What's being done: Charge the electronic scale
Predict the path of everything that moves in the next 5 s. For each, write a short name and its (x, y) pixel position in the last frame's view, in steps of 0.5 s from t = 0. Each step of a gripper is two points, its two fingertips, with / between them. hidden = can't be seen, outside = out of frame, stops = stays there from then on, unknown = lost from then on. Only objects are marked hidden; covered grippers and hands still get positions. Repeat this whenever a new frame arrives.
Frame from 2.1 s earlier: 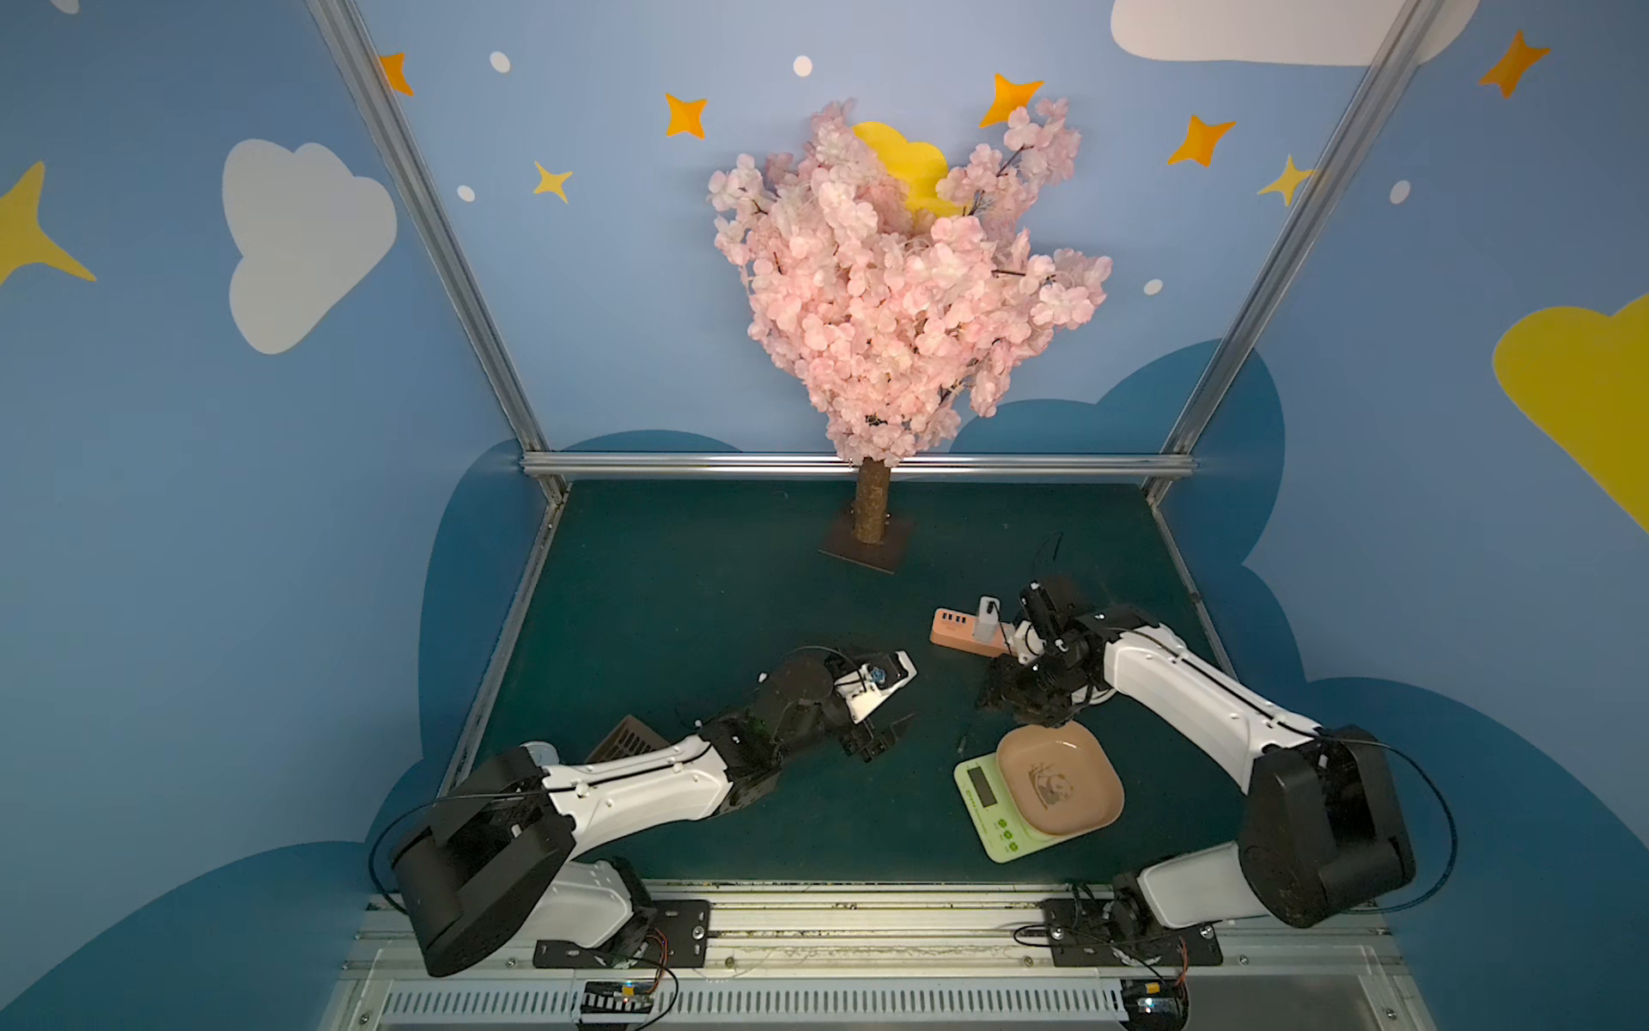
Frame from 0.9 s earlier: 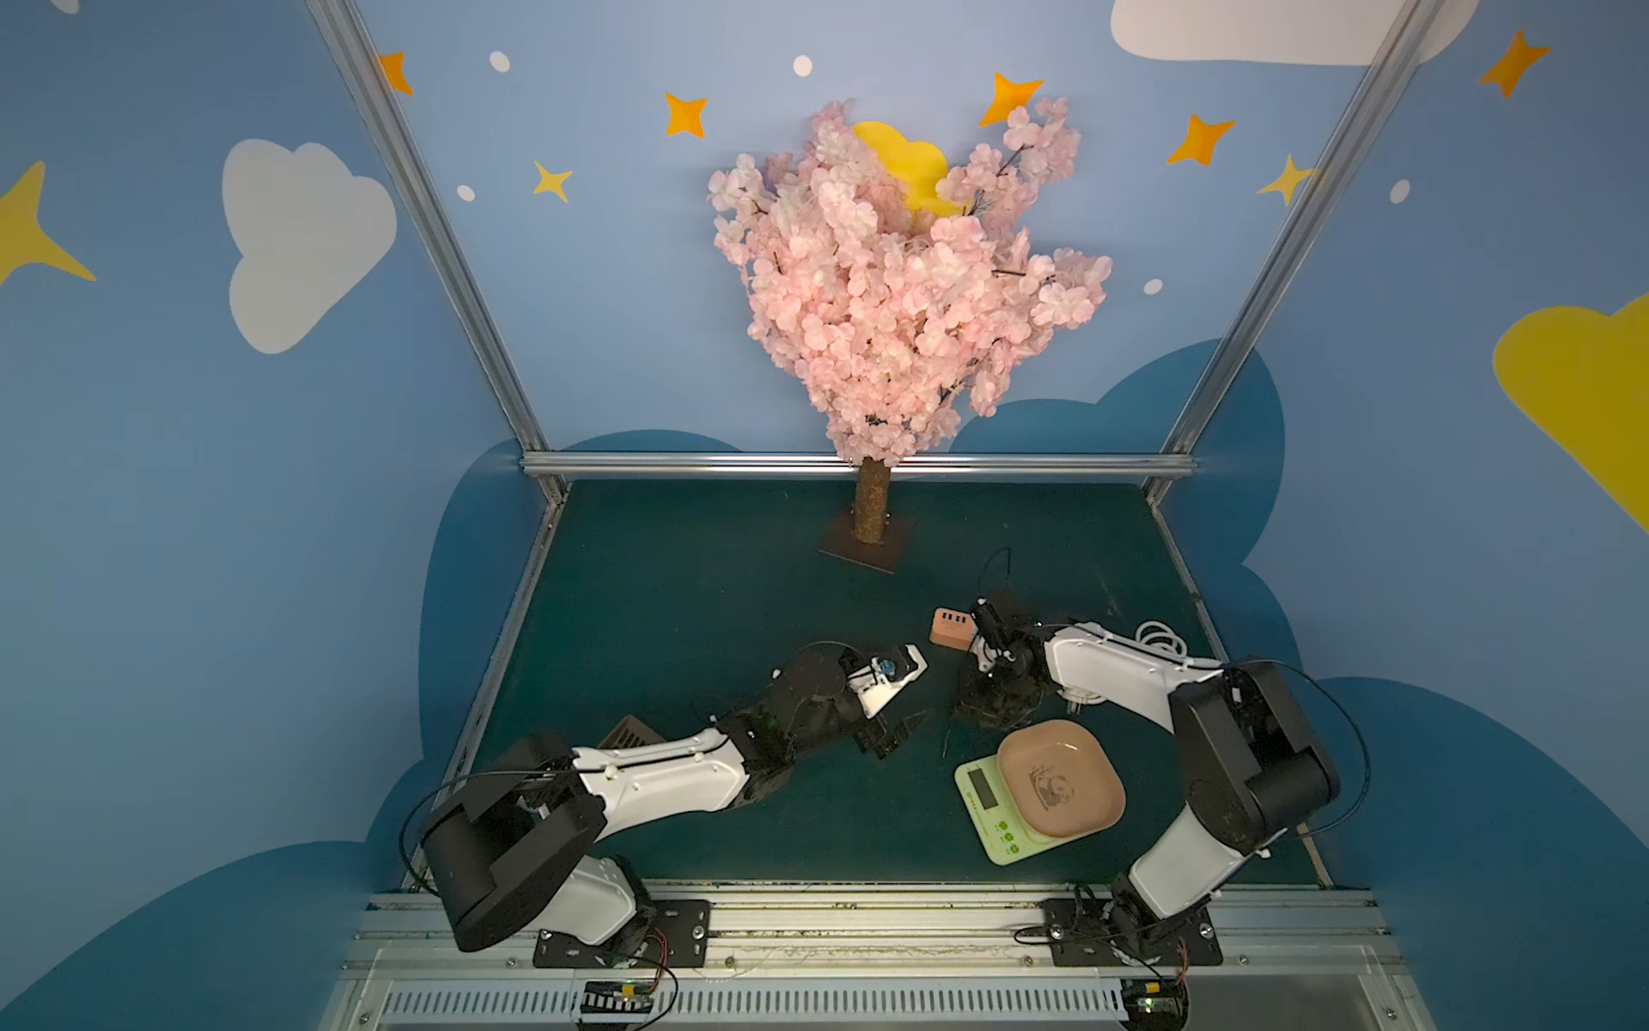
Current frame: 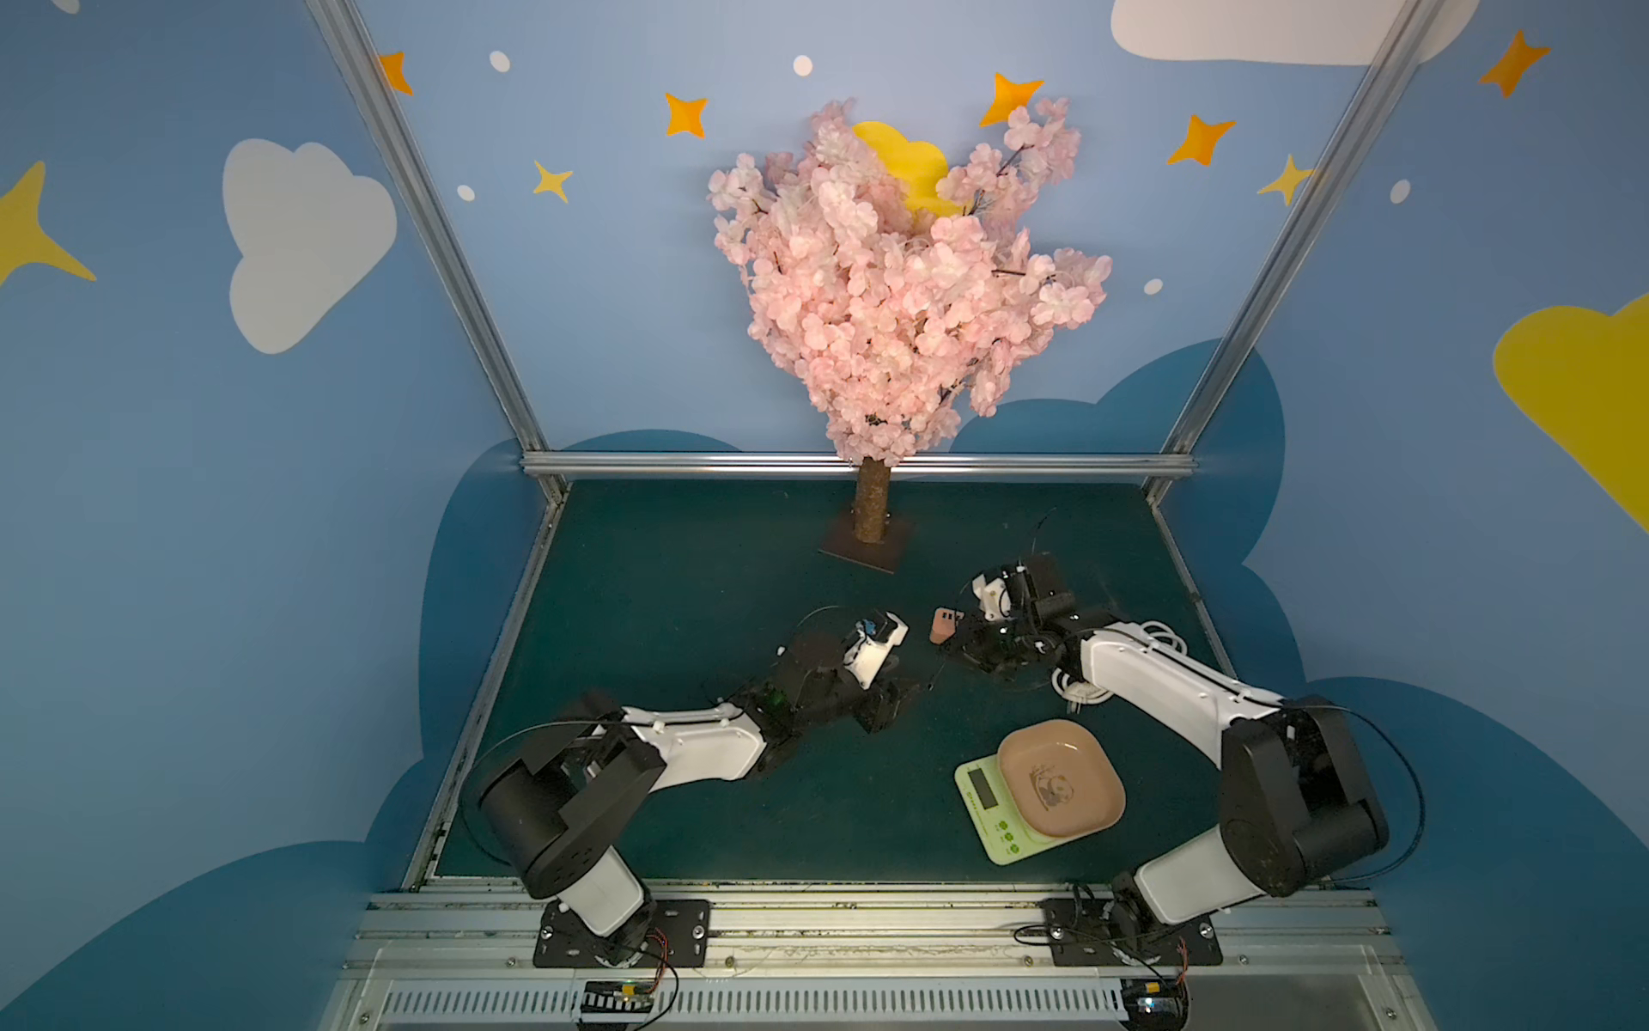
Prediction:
thin black charging cable: (964, 634) (969, 626) (969, 621) (969, 621) (971, 590) stops
left gripper: (910, 699)/(876, 727) (928, 662)/(922, 680) (943, 657)/(940, 670) (943, 660)/(943, 668) (938, 647)/(938, 655) (935, 647)/(935, 655) (936, 644)/(936, 651) (943, 631)/(943, 639) (943, 629)/(943, 637) (946, 626)/(946, 634) (949, 634)/(942, 648)
right gripper: (948, 642)/(956, 652) (943, 631)/(948, 642) (946, 621)/(948, 631) (948, 621)/(951, 631) (992, 626)/(997, 642) (972, 612)/(974, 634) (952, 607)/(953, 634) (940, 608)/(940, 639) (940, 606)/(940, 634) stops

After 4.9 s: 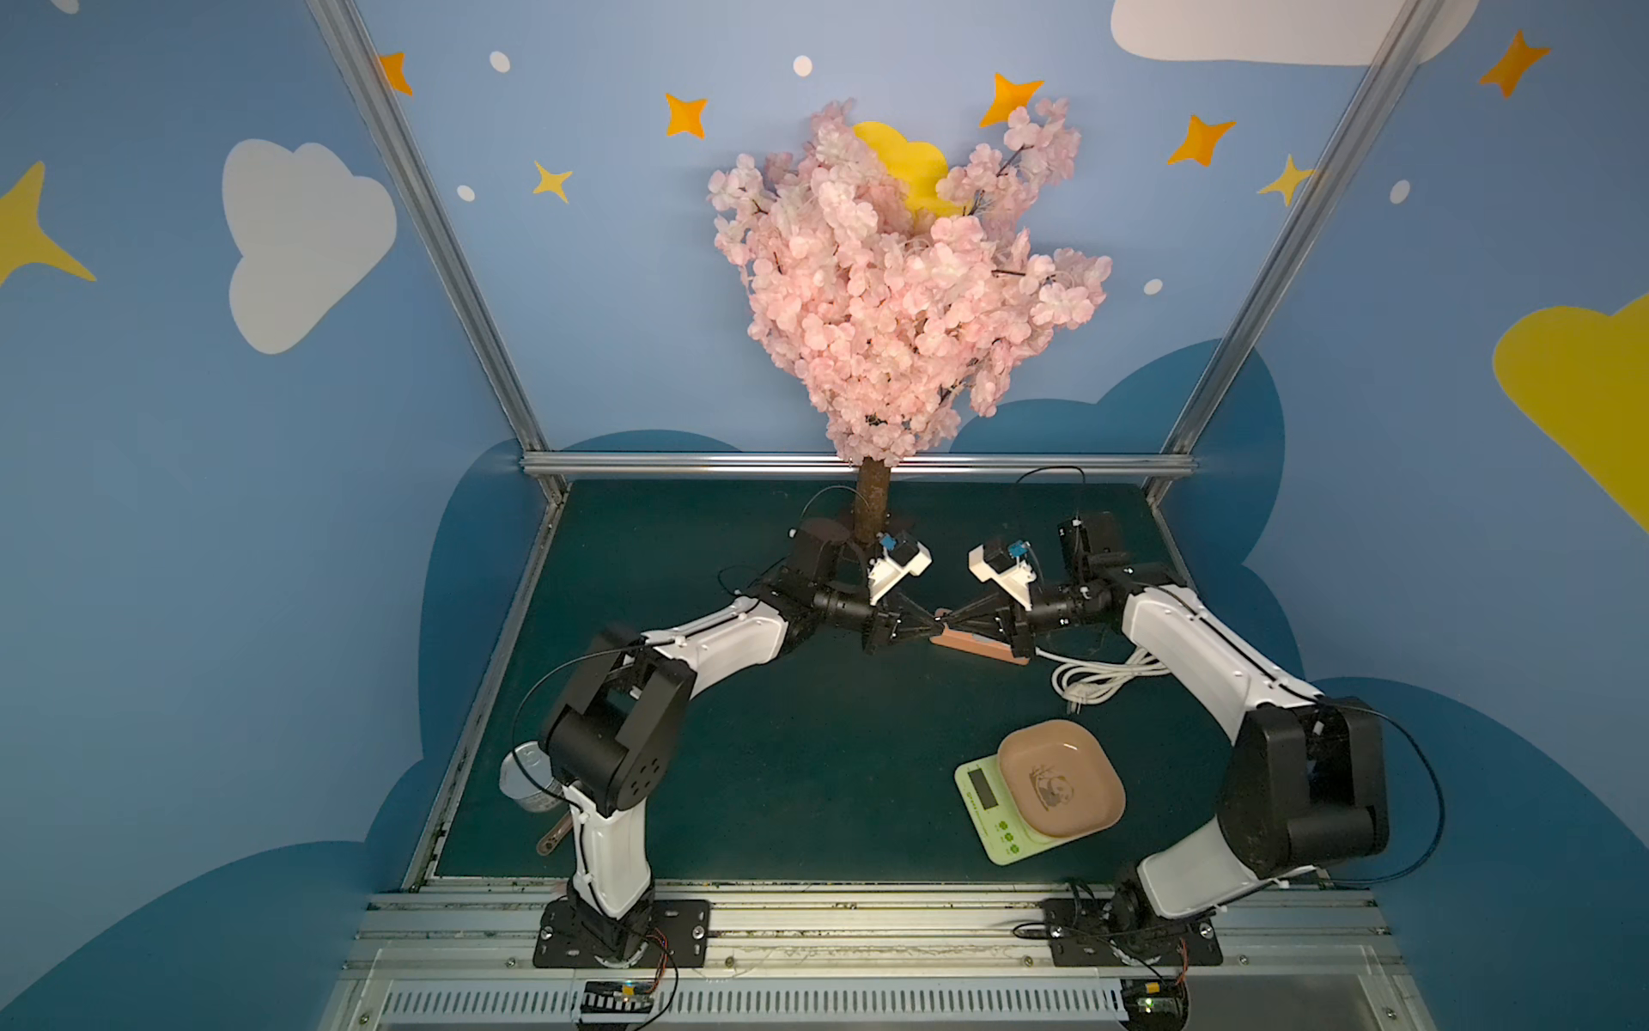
green electronic scale with tan tray: (1038, 791) (1038, 791) (1038, 791) (1038, 791) (1019, 783) (967, 756) (884, 711) (843, 690) (837, 688) (837, 687) (831, 656)
left gripper: (943, 621)/(940, 634) (973, 683)/(947, 705) (1006, 725)/(971, 750) (1026, 733)/(999, 755) (1000, 730)/(983, 753) (946, 714)/(934, 735) (858, 682)/(851, 703) (809, 665)/(804, 684) (806, 664)/(800, 680) (810, 661)/(805, 676) (798, 634)/(793, 650)
right gripper: (938, 619)/(940, 626) (945, 598)/(945, 604) (952, 582)/(952, 587) (956, 575)/(956, 580) (956, 575)/(956, 580) (956, 575)/(956, 580) (956, 575)/(956, 580) (944, 583)/(944, 589) (935, 592)/(935, 597) (933, 600)/(933, 605) (931, 605)/(931, 610)

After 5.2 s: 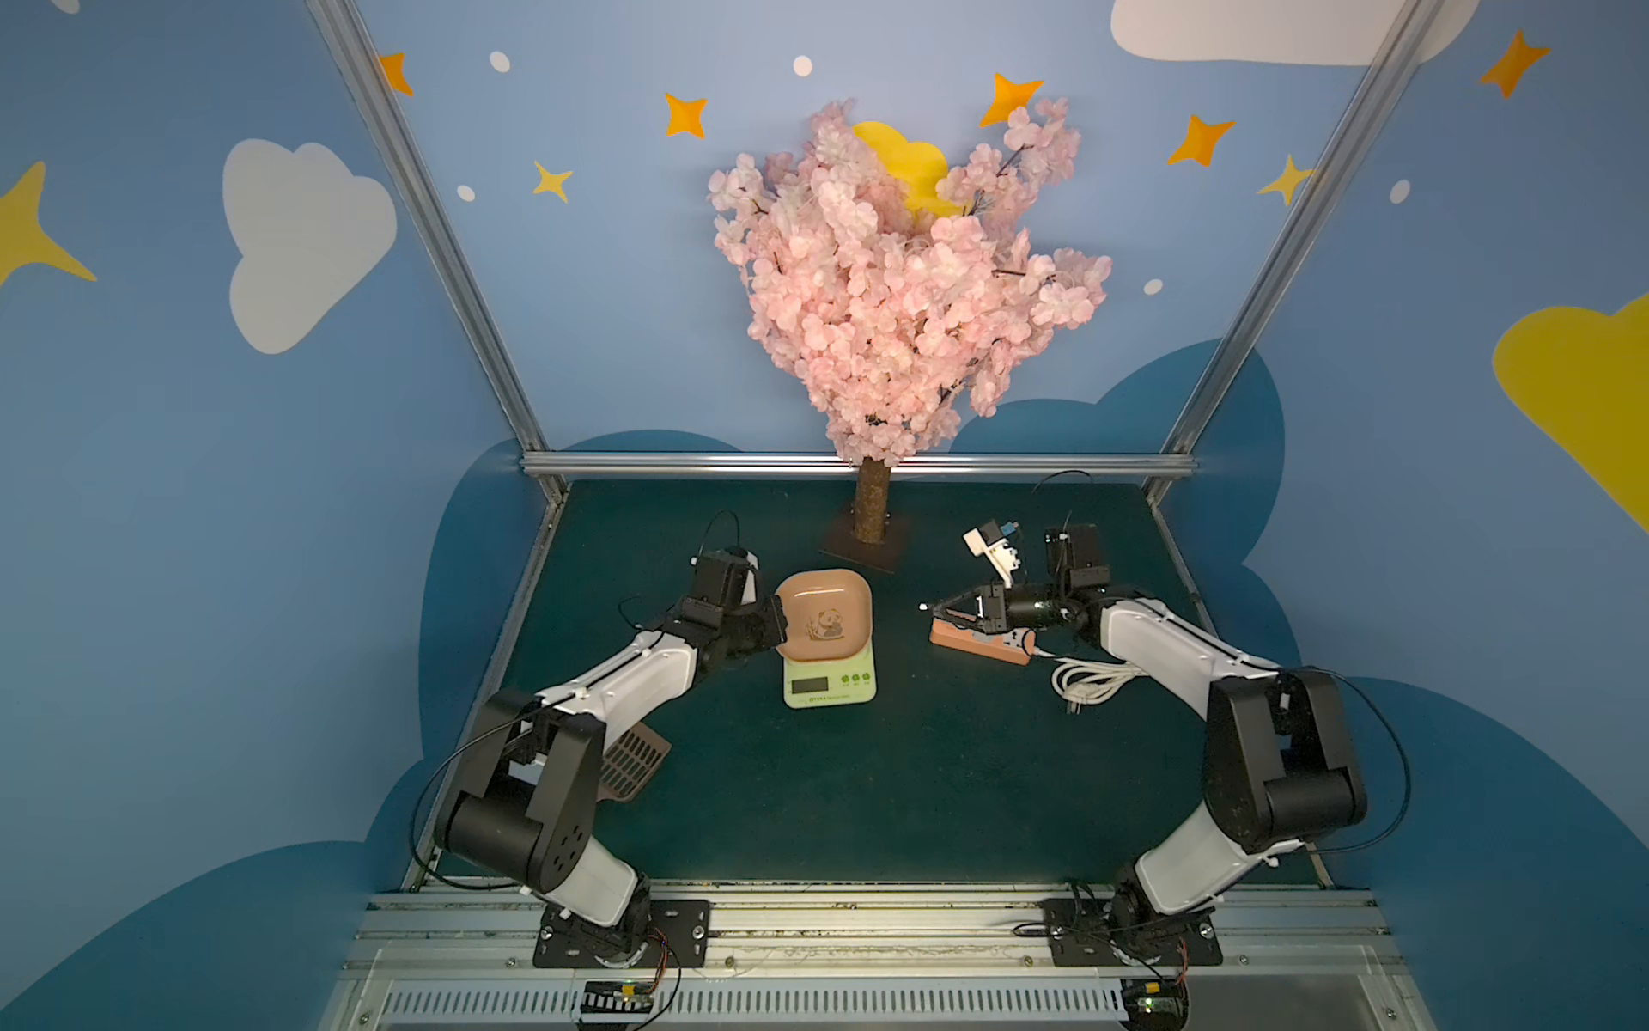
green electronic scale with tan tray: (827, 637) (848, 595) (863, 590) (870, 588) stops
left gripper: (788, 619)/(783, 634) (809, 580)/(801, 595) (827, 572)/(819, 588) (833, 570)/(826, 586) stops

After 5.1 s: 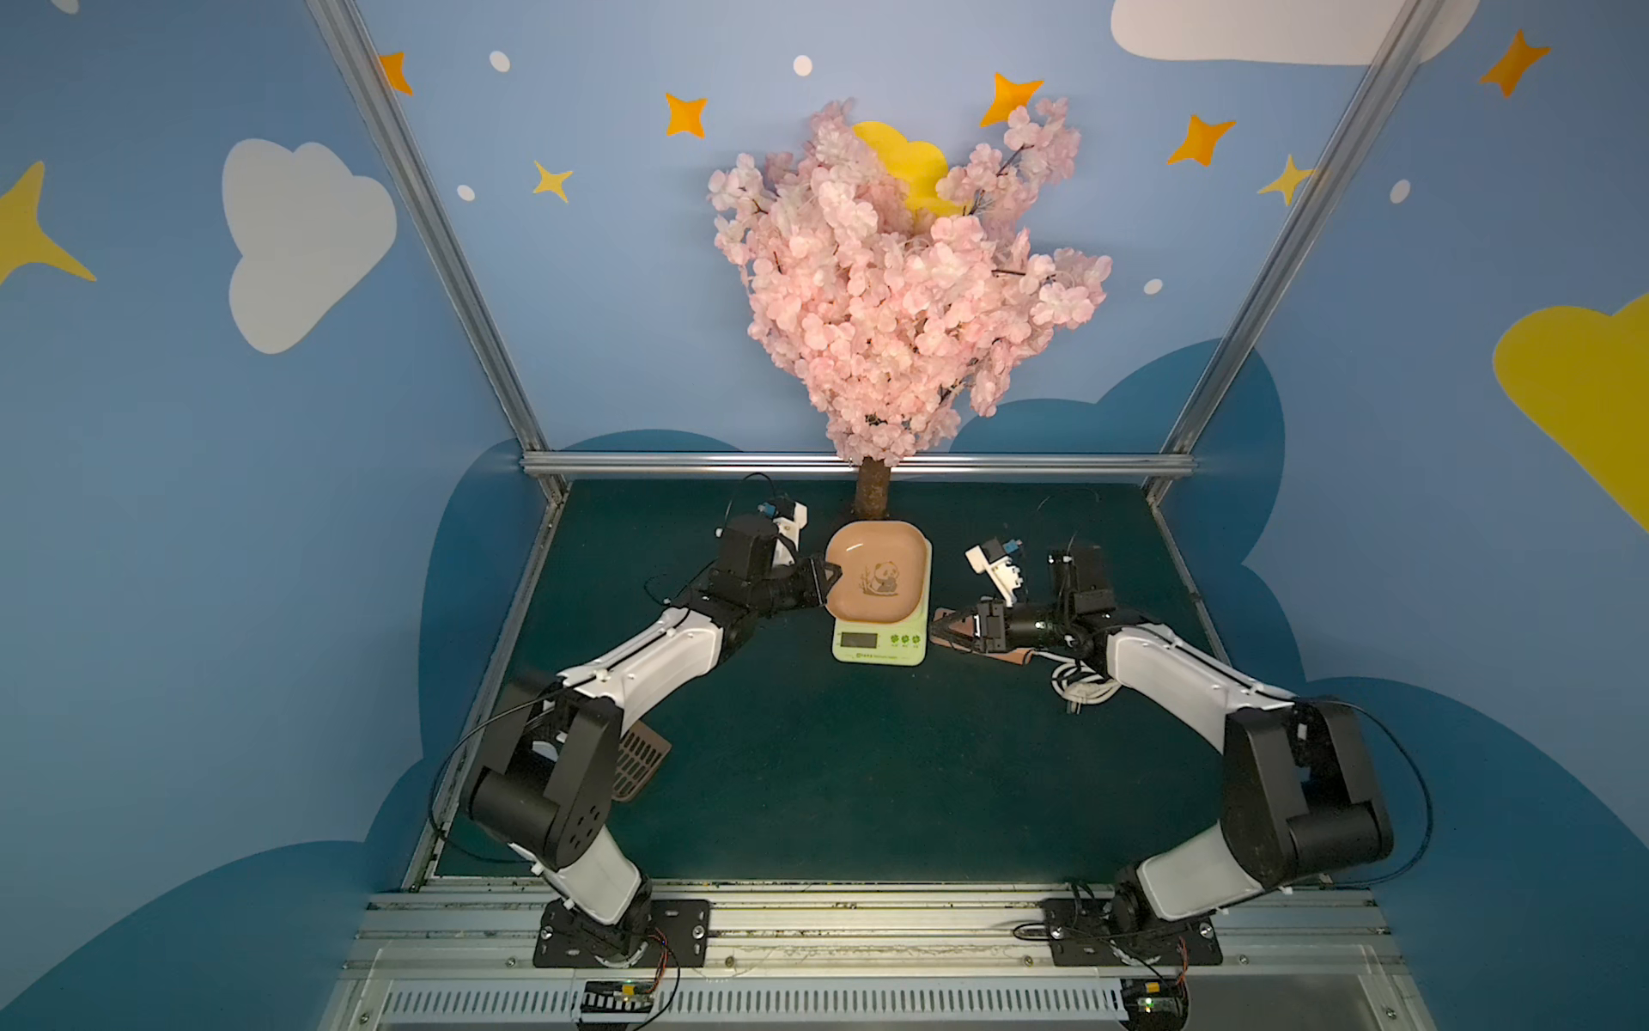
green electronic scale with tan tray: (879, 593) (876, 601) (879, 607) (880, 634) stops
left gripper: (842, 570)/(835, 585) (840, 580)/(832, 595) (840, 589)/(833, 604) (845, 612)/(840, 628) (857, 608)/(850, 627) (859, 597)/(848, 624) (811, 565)/(819, 599) (635, 626)/(718, 627) (585, 668)/(688, 660) (590, 653)/(692, 646) (603, 660)/(703, 655)
right gripper: (933, 621)/(933, 631) (935, 616)/(938, 634) (961, 589)/(981, 617) (995, 572)/(1012, 607) (1011, 569)/(1026, 603) (1042, 563)/(1054, 602) (1081, 558)/(1089, 596) (1092, 585)/(1102, 622) (1086, 609)/(1100, 654) (1058, 629)/(1081, 683) (1054, 631)/(1077, 686)

